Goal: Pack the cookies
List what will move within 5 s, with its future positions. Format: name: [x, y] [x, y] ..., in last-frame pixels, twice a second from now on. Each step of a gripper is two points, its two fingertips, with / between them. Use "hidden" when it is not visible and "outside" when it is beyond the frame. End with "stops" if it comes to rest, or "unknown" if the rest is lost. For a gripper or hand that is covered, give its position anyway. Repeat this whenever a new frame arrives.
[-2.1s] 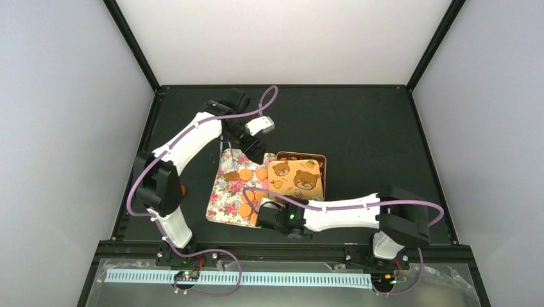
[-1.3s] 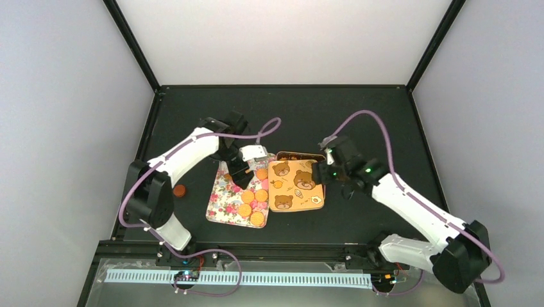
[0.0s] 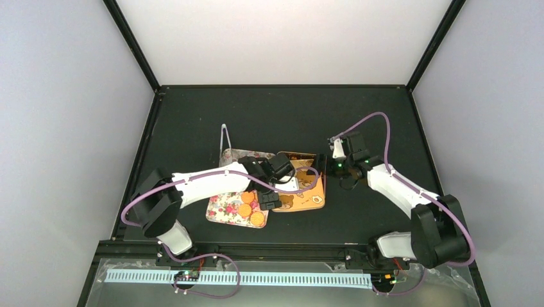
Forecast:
yellow bear-print tin lid: [298, 186] [298, 184] [299, 182] [299, 181] [299, 181] [300, 181] [300, 181] [301, 181] [302, 178] stops
left gripper: [269, 209]/[280, 207] [268, 204]/[280, 201] [268, 199]/[280, 196] [270, 188]/[282, 183] [271, 172]/[283, 166] [261, 168]/[272, 162] [263, 205]/[272, 204] [277, 212]/[286, 212] [283, 208]/[293, 209] [285, 205]/[295, 206] [276, 196]/[287, 195]
right gripper: [313, 172]/[315, 157] [311, 175]/[315, 159] [309, 178]/[315, 161] [309, 181]/[317, 164] [311, 185]/[319, 168] [313, 179]/[321, 163] [319, 148]/[326, 133] [310, 143]/[318, 126] [311, 146]/[318, 127] [321, 140]/[329, 123] [328, 148]/[335, 131]

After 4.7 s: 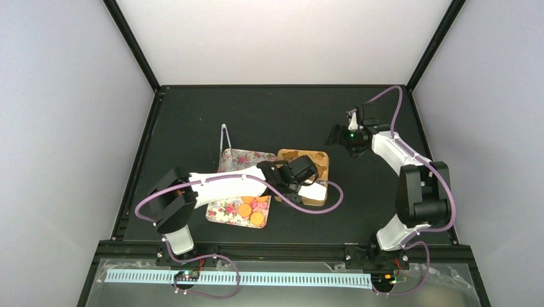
yellow bear-print tin lid: [302, 175] [302, 175] [302, 175] [297, 175] [293, 175] [288, 176] stops
square cookie tin base: [302, 179] [302, 179] [302, 179] [297, 179] [292, 179] [287, 180] stops
floral tray: [241, 188] [241, 188] [241, 188] [237, 188] [234, 188] stops
round pink cookie: hidden hidden [267, 184] [263, 184] [259, 184] stops
round orange cookie: [247, 197] [247, 197] [247, 197] [243, 196] [240, 196] stops
round orange cookie: [261, 196] [261, 196] [261, 196] [257, 196] [253, 196] stops
round orange cookie: [245, 209] [245, 209] [245, 209] [240, 209] [236, 209] [231, 209] stops
round orange cookie: [257, 219] [257, 219] [257, 219] [252, 219] [247, 218] [242, 218] stops
left gripper: [288, 203]/[298, 204] [265, 191]/[278, 188] [269, 176]/[280, 169] [273, 174]/[284, 166] [276, 172]/[287, 164] [279, 170]/[291, 161] [277, 171]/[289, 164] [275, 170]/[287, 162] [263, 162]/[273, 154] [267, 173]/[277, 164] [269, 178]/[279, 169]
right gripper: [326, 144]/[333, 127] [330, 151]/[337, 135] [320, 163]/[332, 148] [315, 168]/[328, 153] [310, 172]/[323, 157] [305, 177]/[319, 162] [310, 176]/[322, 159] [302, 169]/[315, 154] [303, 174]/[316, 159] [302, 169]/[316, 153] [300, 176]/[315, 159]

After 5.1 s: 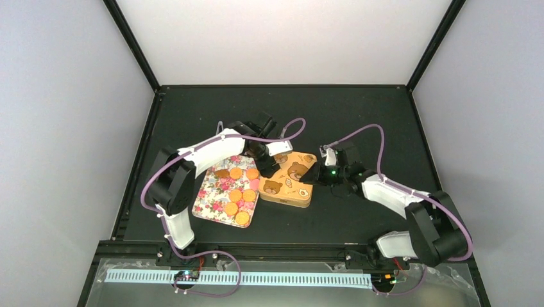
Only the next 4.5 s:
left gripper: [269, 178]/[280, 169] [261, 165]/[271, 156] [260, 164]/[271, 155] [263, 164]/[274, 154] [267, 163]/[278, 154] [258, 159]/[268, 151] [249, 155]/[258, 148] [220, 147]/[225, 138] [208, 152]/[211, 141] [208, 162]/[211, 151]
right gripper: [299, 181]/[314, 164] [301, 178]/[315, 163] [305, 174]/[319, 159] [307, 172]/[320, 156] [308, 175]/[320, 160] [312, 165]/[322, 151] [316, 156]/[324, 140] [343, 147]/[349, 134] [367, 153]/[371, 143] [368, 155]/[373, 146]

